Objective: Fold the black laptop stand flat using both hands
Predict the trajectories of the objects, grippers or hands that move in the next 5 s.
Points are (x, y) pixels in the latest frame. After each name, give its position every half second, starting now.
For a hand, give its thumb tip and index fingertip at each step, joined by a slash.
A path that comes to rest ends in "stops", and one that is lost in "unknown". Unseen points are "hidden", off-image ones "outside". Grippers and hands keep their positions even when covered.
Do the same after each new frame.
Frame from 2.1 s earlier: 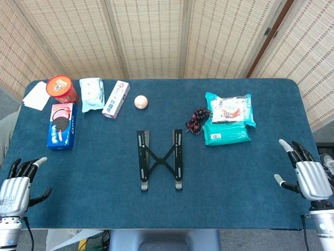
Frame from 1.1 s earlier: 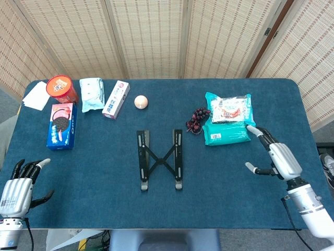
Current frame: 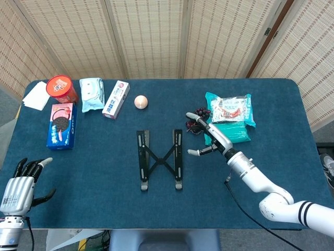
black folding laptop stand: (160, 159) (160, 159) (160, 160) (159, 162) (158, 166) stops
right robot hand: (188, 151)/(187, 114) (177, 149)/(176, 114) (174, 150)/(171, 116) (174, 161)/(167, 125) (175, 189)/(162, 147) (178, 198)/(164, 155) (176, 195)/(164, 154) (176, 196)/(165, 157) (176, 197)/(166, 159) (176, 198)/(166, 162) (181, 197)/(171, 159)

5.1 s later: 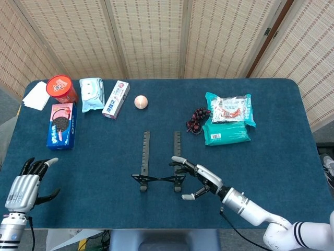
left robot hand: (59, 189)/(57, 159) (76, 190)/(76, 158) (98, 191)/(103, 158) (118, 190)/(129, 158) (131, 187)/(142, 156) (137, 187)/(149, 156) (139, 192)/(152, 161) (139, 192)/(151, 160) (125, 183)/(134, 147) (111, 180)/(114, 143) (104, 180)/(106, 141)
right robot hand: (182, 197)/(172, 158) (208, 189)/(200, 142) (223, 184)/(220, 132) (228, 183)/(226, 132) (231, 182)/(231, 131) (234, 182)/(234, 131) (235, 182)/(236, 132) (234, 182)/(235, 132) (219, 186)/(214, 140) (196, 189)/(186, 146) (176, 187)/(166, 147)

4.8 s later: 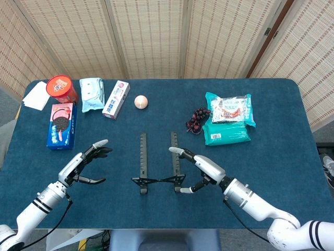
black folding laptop stand: (159, 168) (159, 168) (159, 167) (159, 163) (160, 162) (160, 162) (160, 162) (160, 162) (156, 162) (153, 161) (152, 161)
left robot hand: (105, 179)/(108, 141) (103, 180)/(105, 140) (100, 178)/(100, 139) (99, 173)/(100, 135) (103, 166)/(107, 131) (116, 162)/(123, 129) (127, 162)/(133, 130) (126, 161)/(131, 128) (126, 161)/(130, 129) (127, 162)/(131, 130) (129, 162)/(133, 131)
right robot hand: (181, 190)/(170, 149) (171, 181)/(162, 143) (164, 166)/(160, 130) (176, 154)/(172, 118) (188, 160)/(175, 128) (190, 169)/(173, 140) (188, 176)/(172, 147) (182, 174)/(164, 149) (176, 174)/(157, 150) (172, 174)/(152, 151) (171, 174)/(151, 151)

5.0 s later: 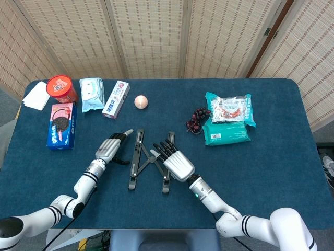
black folding laptop stand: (152, 161) (151, 159) (150, 157) (149, 155) stops
left robot hand: (129, 162)/(133, 131) (129, 163)/(132, 131) (130, 163)/(131, 131) (131, 163)/(134, 132) (133, 164)/(135, 132) (119, 156)/(118, 123) (98, 153)/(91, 119) (89, 154)/(81, 121) (86, 154)/(76, 121) (82, 154)/(73, 121) (83, 155)/(73, 121)
right robot hand: (171, 174)/(151, 151) (169, 173)/(149, 149) (166, 169)/(148, 144) (162, 167)/(145, 141) (160, 165)/(143, 140) (168, 166)/(145, 143) (172, 170)/(141, 155) (168, 165)/(138, 152) (161, 165)/(131, 156) (158, 164)/(128, 155) (158, 166)/(129, 157)

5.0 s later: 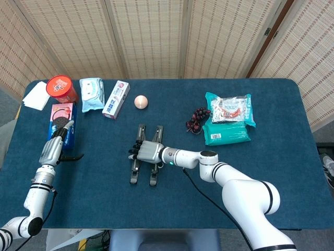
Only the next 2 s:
right robot hand: (158, 166)/(129, 157) (157, 166)/(128, 157) (152, 166)/(124, 156) (150, 164)/(123, 152) (165, 155)/(140, 135)

